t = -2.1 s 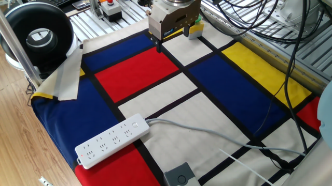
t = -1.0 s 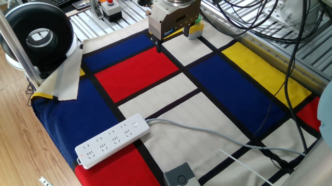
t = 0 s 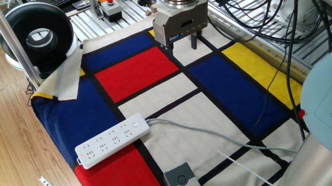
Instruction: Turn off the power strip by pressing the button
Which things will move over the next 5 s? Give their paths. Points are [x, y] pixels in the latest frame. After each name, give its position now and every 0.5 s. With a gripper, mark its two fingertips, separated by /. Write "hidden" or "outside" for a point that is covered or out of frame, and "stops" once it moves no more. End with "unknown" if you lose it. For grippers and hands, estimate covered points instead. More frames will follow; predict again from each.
gripper: [182, 56]/[184, 55] [182, 57]/[184, 56] [182, 58]/[184, 57] [183, 58]/[185, 57] [182, 60]/[184, 59] [177, 70]/[179, 69] [173, 75]/[179, 72] [167, 79]/[183, 69] [168, 80]/[184, 70] stops

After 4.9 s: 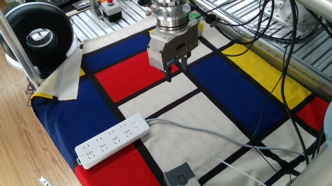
gripper: [170, 81]/[184, 70] [171, 81]/[185, 69] [173, 80]/[186, 68] [173, 80]/[187, 68] [165, 87]/[179, 75] [139, 103]/[162, 89] [130, 110]/[154, 97] [132, 116]/[156, 103] [132, 118]/[155, 105] [130, 119]/[151, 104] [132, 119]/[150, 103]

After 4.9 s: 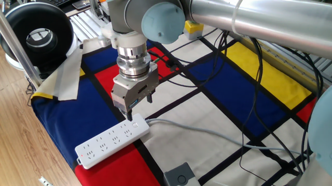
gripper: [131, 120]/[149, 104] [133, 117]/[151, 100] [126, 119]/[144, 102] [133, 123]/[152, 105] [135, 136]/[152, 117] [137, 133]/[152, 114] [147, 118]/[163, 99] [148, 116]/[165, 97] [147, 116]/[165, 97] [138, 113]/[157, 95] [122, 102]/[137, 84]

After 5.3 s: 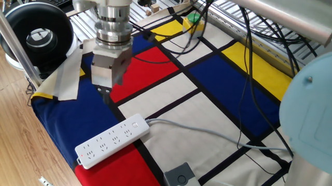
gripper: [105, 103]/[117, 87] [115, 102]/[129, 84] [137, 102]/[155, 82] [147, 114]/[167, 96] [150, 110]/[169, 92] [149, 110]/[167, 93] [148, 109]/[166, 91] [146, 101]/[161, 88] [134, 85]/[149, 73] [133, 72]/[149, 58] [124, 76]/[139, 64]

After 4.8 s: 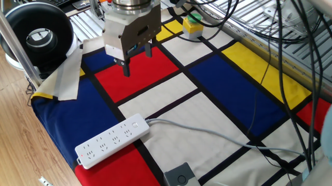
gripper: [130, 73]/[146, 60] [105, 84]/[116, 72] [61, 87]/[63, 77] [75, 91]/[78, 80] [109, 81]/[120, 69] [133, 72]/[148, 59] [146, 89]/[161, 76] [144, 100]/[160, 88] [136, 104]/[150, 92] [134, 106]/[147, 94] [141, 101]/[156, 89]

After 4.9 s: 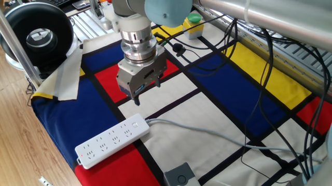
gripper: [141, 102]/[155, 89] [141, 101]/[155, 88] [133, 107]/[144, 94] [143, 100]/[151, 91] [150, 97]/[159, 88] [153, 94]/[164, 85] [156, 96]/[166, 87] [153, 98]/[162, 90] [155, 96]/[165, 88] [163, 90]/[172, 80] [164, 87]/[173, 77]

